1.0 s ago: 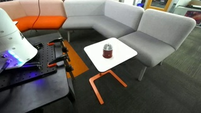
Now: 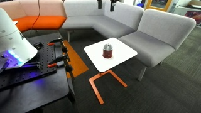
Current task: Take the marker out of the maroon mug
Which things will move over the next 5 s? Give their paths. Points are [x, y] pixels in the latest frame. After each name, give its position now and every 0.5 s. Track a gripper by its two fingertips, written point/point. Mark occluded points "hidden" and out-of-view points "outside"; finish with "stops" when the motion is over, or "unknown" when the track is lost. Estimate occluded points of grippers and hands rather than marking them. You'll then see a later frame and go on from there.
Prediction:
marker: [107, 49] [107, 49] [107, 49] [107, 49] [107, 49] [107, 49] [107, 49] [107, 49] [107, 49] [106, 45] [105, 39]
gripper: [112, 11]/[101, 9] [113, 37]/[102, 33] [115, 42]/[105, 38] [115, 42]/[105, 38] [115, 43]/[105, 40] [111, 45]/[106, 43] [111, 47]/[105, 45] [110, 49]/[105, 47] [110, 49]/[108, 49] [109, 46]/[107, 45] [107, 37]/[105, 37]

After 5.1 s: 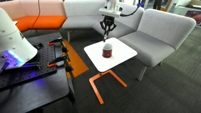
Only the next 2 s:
marker: [106, 36] [108, 36] [106, 38] [108, 42] [108, 42]
gripper: [107, 35]/[105, 35] [110, 35]/[108, 35] [108, 38]/[106, 37] [111, 41]/[109, 40] [113, 44]/[110, 41]

